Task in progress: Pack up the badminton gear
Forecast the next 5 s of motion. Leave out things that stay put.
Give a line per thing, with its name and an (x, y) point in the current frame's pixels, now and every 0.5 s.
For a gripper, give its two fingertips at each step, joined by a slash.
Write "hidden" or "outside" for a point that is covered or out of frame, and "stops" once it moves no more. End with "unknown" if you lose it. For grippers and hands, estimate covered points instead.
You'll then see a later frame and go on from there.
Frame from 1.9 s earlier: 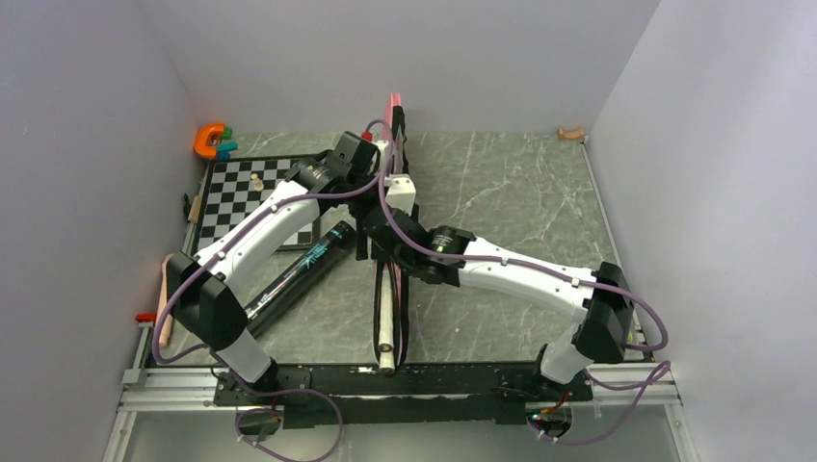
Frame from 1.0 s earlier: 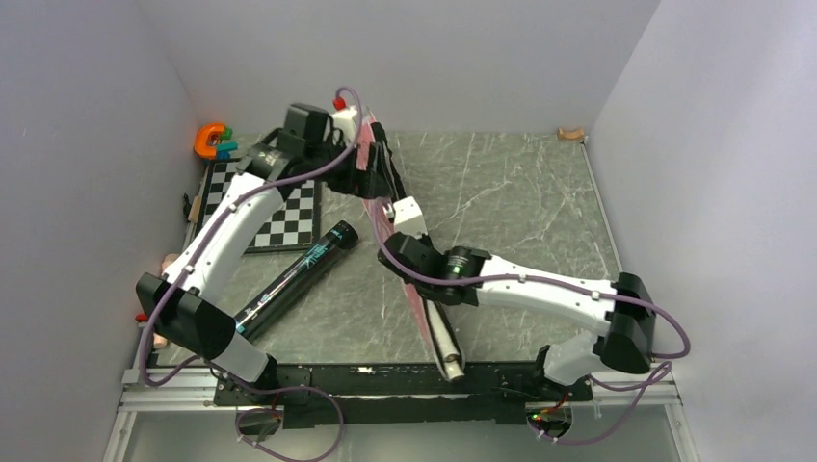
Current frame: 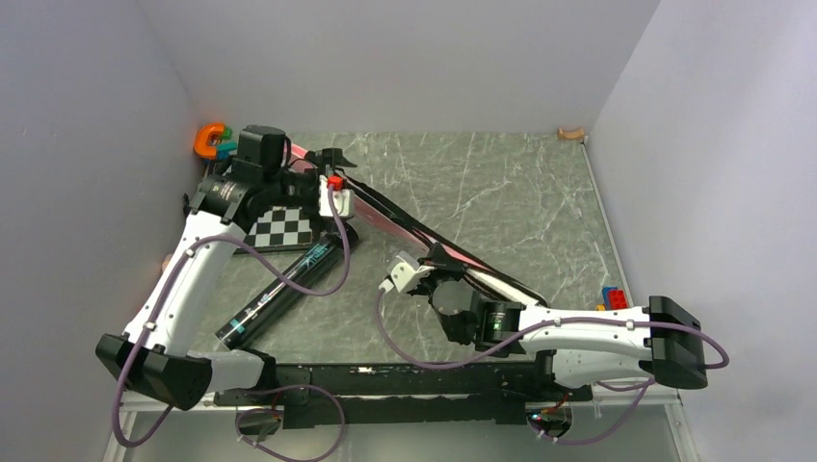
pink racket bag: (391, 221) (397, 226) (396, 232) (393, 235) (387, 235) (377, 237) (367, 236) (358, 230) (355, 232) stops
white-handled badminton racket: (407, 232) (410, 233) (409, 236) (406, 237) (402, 237) (396, 239) hidden (383, 216) (383, 217) (373, 216) (373, 218)
robot's left gripper: (358, 170)/(355, 215) (370, 188)/(358, 230) (370, 192)/(357, 230) (363, 205)/(358, 219) (357, 225)/(357, 225) (361, 219)/(361, 220) (353, 225)/(353, 225) (355, 214)/(355, 215) (359, 218)/(359, 218) stops
robot's right gripper: (434, 244)/(434, 243) (433, 238)/(433, 237) (423, 244)/(423, 243) (423, 248)/(423, 248) (423, 250)/(424, 249) (425, 252)/(430, 247) (449, 214)/(474, 199) (409, 220)/(434, 208) (386, 220)/(403, 215) (376, 209)/(384, 208) (373, 211)/(375, 211)

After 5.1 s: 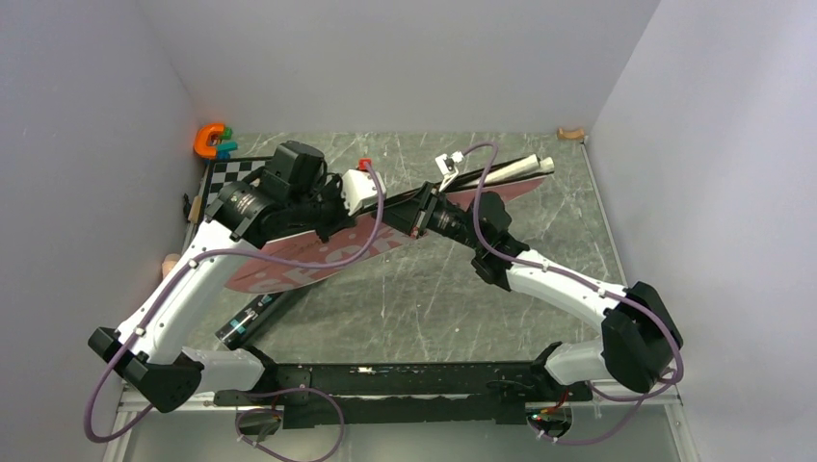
pink racket bag: (352, 237) (360, 245) (362, 249) (358, 251) (357, 257) (355, 265) (355, 270) (347, 274) (344, 281) stops
white-handled badminton racket: (374, 219) (383, 230) (383, 235) (378, 238) hidden (370, 262) (370, 266) (365, 269) hidden hidden hidden
robot's left gripper: (357, 223)/(357, 224) (364, 229)/(364, 230) (360, 231)/(360, 232) (354, 235)/(355, 235) (352, 240)/(352, 241) (346, 251)/(346, 252) (343, 254)/(343, 254) (349, 227)/(353, 263) (371, 249)/(365, 297) (374, 276)/(368, 306) (374, 272)/(373, 281)
robot's right gripper: (373, 212)/(374, 212) (410, 217)/(410, 217) (443, 218)/(443, 218) (450, 227)/(456, 226) (446, 224)/(470, 203) (415, 274)/(428, 241) (426, 271)/(427, 268) (421, 279)/(421, 278) (402, 293)/(403, 292) (396, 286)/(396, 285) (396, 283)/(396, 281)

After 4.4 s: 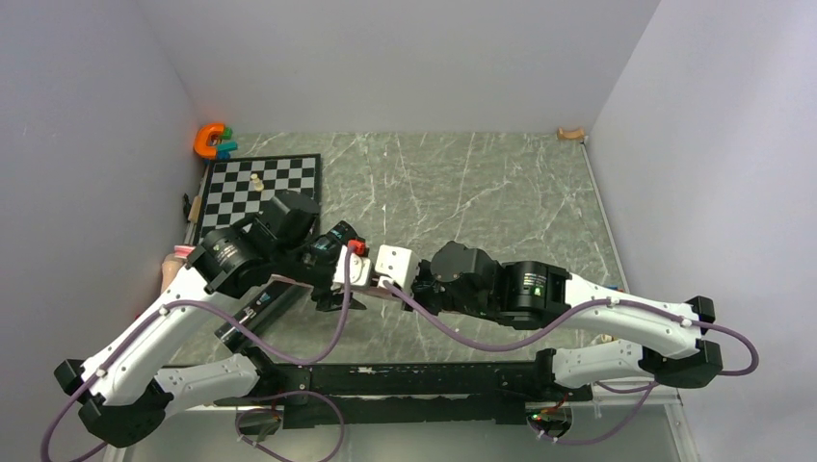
pink racket bag: (342, 281) (342, 280) (342, 280) (338, 278) (327, 272) (317, 260) (311, 260) (310, 262) (306, 264) stops
white-handled badminton racket: hidden hidden hidden hidden (349, 268) (336, 247) (332, 249) (329, 251) (327, 254) stops
robot's left gripper: (374, 277)/(367, 307) (374, 271)/(373, 281) (376, 271)/(375, 283) (376, 278)/(376, 278) (371, 265)/(371, 265) (358, 236)/(358, 236) (356, 236)/(356, 236) (354, 239)/(354, 239) stops
robot's right gripper: (396, 288)/(397, 286) (396, 283)/(396, 282) (393, 281)/(394, 280) (392, 280)/(394, 276) (452, 215)/(479, 196) (502, 142)/(534, 145) (544, 174)/(547, 175) (526, 201)/(535, 209) (528, 214)/(528, 214) (515, 223)/(515, 224) (487, 234)/(487, 234)

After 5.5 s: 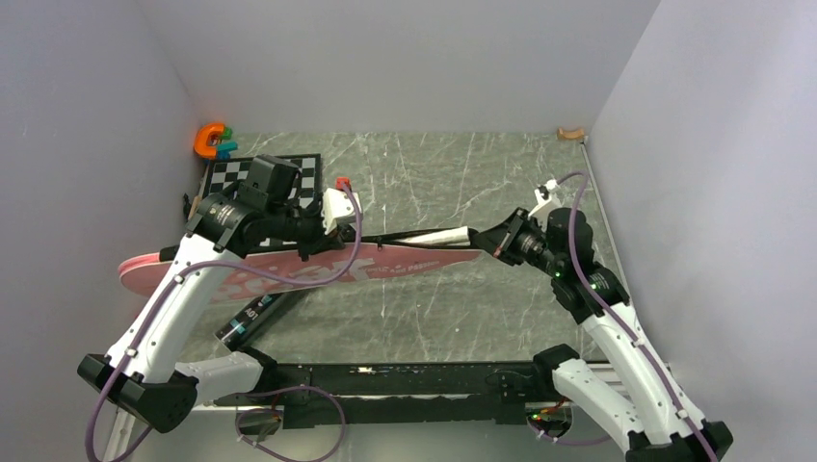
pink racket bag: (292, 268) (296, 268) (308, 265) (308, 265) (308, 264) (313, 256) (317, 256) (319, 259) stops
black shuttlecock tube: (290, 288) (291, 289) (292, 291) (293, 291) (294, 293) (297, 295) (302, 299) stops
robot's left gripper: (346, 246)/(346, 246) (349, 245)/(349, 245) (353, 244)/(353, 244) (352, 244)/(352, 244) (353, 236)/(353, 236) (353, 221)/(353, 221) (356, 224)/(356, 224) (358, 228)/(358, 228) (358, 233)/(358, 233) stops
robot's right gripper: (472, 237)/(472, 238) (480, 229)/(483, 230) (500, 215)/(505, 216) (479, 212)/(490, 215) (466, 201)/(486, 203) (441, 233)/(460, 234) (412, 218)/(428, 216) (385, 226)/(400, 219) (381, 220)/(393, 212) (379, 217)/(384, 213) (381, 215)/(381, 215)

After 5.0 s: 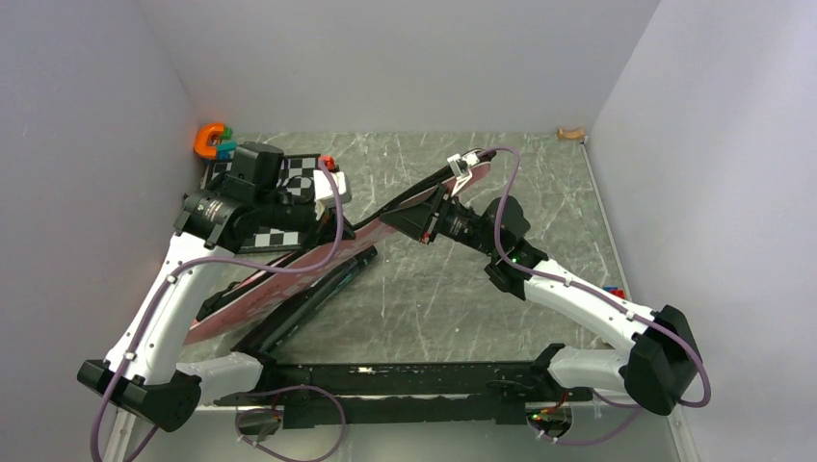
pink racket bag: (324, 259) (322, 260) (318, 263) (314, 267) (311, 271) (319, 272) (333, 273) (333, 273) (338, 270) (395, 227) (435, 223)
robot's left gripper: (357, 236)/(357, 236) (358, 241)/(358, 241) (356, 243)/(356, 243) (354, 245)/(354, 245) (354, 248)/(354, 248) (357, 250)/(357, 250) (369, 258)/(369, 258) (374, 258)/(374, 258) (370, 261)/(369, 262) (364, 214)/(364, 256) (345, 227)/(349, 267)
robot's right gripper: (381, 215)/(381, 215) (399, 219)/(399, 219) (428, 216)/(428, 215) (475, 209)/(475, 209) (494, 219)/(494, 219) (501, 204)/(531, 202) (435, 235)/(451, 206) (391, 276)/(399, 246) (385, 272)/(386, 270) (443, 244)/(445, 243) (471, 237)/(472, 236)

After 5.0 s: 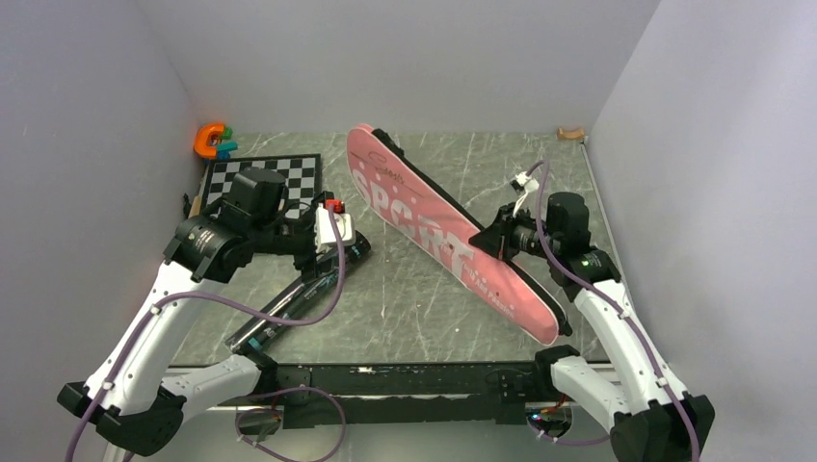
pink racket bag: (438, 223) (414, 212) (418, 225) (416, 232) stops
black shuttlecock tube: (300, 295) (300, 295) (300, 295) (300, 295) (301, 294) (318, 283) (358, 259) (389, 232) (387, 203) (392, 210) (391, 214)
robot's left gripper: (345, 228)/(348, 268) (344, 232)/(347, 271) (337, 241)/(340, 278) (329, 252)/(332, 288) (315, 260)/(323, 290) (314, 279)/(321, 300) (360, 258)/(360, 282) (405, 222)/(401, 245) (403, 189)/(402, 211) (391, 196)/(393, 228) (370, 169)/(382, 202)
robot's right gripper: (470, 240)/(471, 239) (458, 238)/(459, 238) (463, 258)/(464, 258) (453, 243)/(480, 232) (443, 232)/(478, 224) (454, 225)/(489, 220) (468, 216)/(501, 214) (481, 209)/(515, 210) (481, 211)/(515, 213) (479, 212)/(513, 215) (475, 214)/(509, 218)

